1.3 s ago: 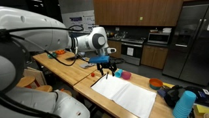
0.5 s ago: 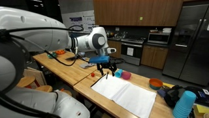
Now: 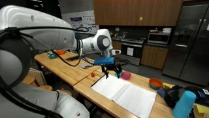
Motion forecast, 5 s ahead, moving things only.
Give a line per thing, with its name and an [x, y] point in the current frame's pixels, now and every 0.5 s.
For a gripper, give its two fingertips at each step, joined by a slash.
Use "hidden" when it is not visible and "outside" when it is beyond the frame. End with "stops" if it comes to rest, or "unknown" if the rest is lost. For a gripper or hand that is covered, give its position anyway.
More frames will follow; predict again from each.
gripper: [119, 78]/[108, 78] [127, 73]/[116, 74] [124, 67]/[114, 69] [121, 67]/[112, 70] [118, 69]/[111, 73] [125, 74]/[118, 78] [127, 72]/[120, 76] [124, 66]/[119, 71] [125, 67]/[120, 71] [125, 67]/[121, 72] [128, 69]/[124, 74]

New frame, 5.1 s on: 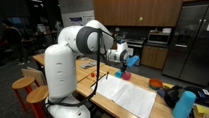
gripper: [129, 68]/[125, 74] [128, 68]/[123, 73] [124, 71]/[120, 76] [126, 73]/[123, 77] [127, 72]/[125, 77] [128, 74]/[126, 79] [128, 73]/[126, 78] [127, 74]/[125, 78] [127, 74]/[125, 78] [127, 75]/[124, 79] [126, 77]/[125, 79]

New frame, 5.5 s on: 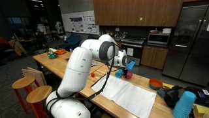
pink bowl: [127, 75] [128, 72] [128, 67] [126, 67] [125, 68] [123, 71] [122, 73] [121, 74] [118, 77] [115, 82] [115, 85]
gripper: [126, 77]/[126, 77] [126, 74]/[126, 74] [126, 70]/[126, 70] [124, 69]/[124, 69] [122, 70]/[122, 70] [120, 73]/[120, 73] [119, 75]/[119, 75] [119, 76]/[119, 76] [114, 81]/[114, 81] [112, 85]/[111, 85] [112, 86]/[112, 86]

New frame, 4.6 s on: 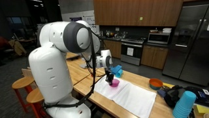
pink bowl: [114, 83] [116, 85] [117, 87] [119, 89] [119, 89] [118, 89] [117, 89] [115, 88] [113, 87] stops
white cloth: [126, 94] [126, 94] [126, 94] [126, 94] [126, 95] [127, 95] [126, 95] [123, 94] [121, 93] stops
gripper: [112, 85]/[112, 85] [111, 86]/[111, 87] [113, 90]/[113, 91] [117, 93]/[117, 93] [117, 92]/[117, 92] [116, 93]/[116, 93] [116, 93]/[116, 93] [113, 91]/[112, 91] [112, 91]/[112, 91] [112, 91]/[112, 93] [111, 88]/[111, 92]

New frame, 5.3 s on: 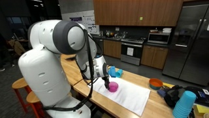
gripper: [109, 83]/[109, 89] [108, 76]/[111, 83] [114, 75]/[117, 82] [114, 76]/[118, 83] [116, 74]/[119, 81] [119, 69]/[119, 76] [120, 65]/[118, 72] [119, 68]/[118, 75] [118, 71]/[117, 77] [115, 73]/[116, 79] [113, 74]/[116, 79]

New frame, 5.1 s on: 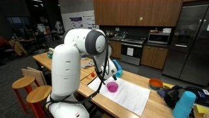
gripper: [112, 74]/[116, 80] [112, 74]/[116, 79] [113, 72]/[118, 77] [113, 71]/[118, 76] [115, 70]/[120, 75] [116, 72]/[120, 77] [117, 72]/[120, 77] [116, 71]/[119, 76] [116, 72]/[120, 77] [115, 70]/[118, 75] [115, 71]/[117, 74]

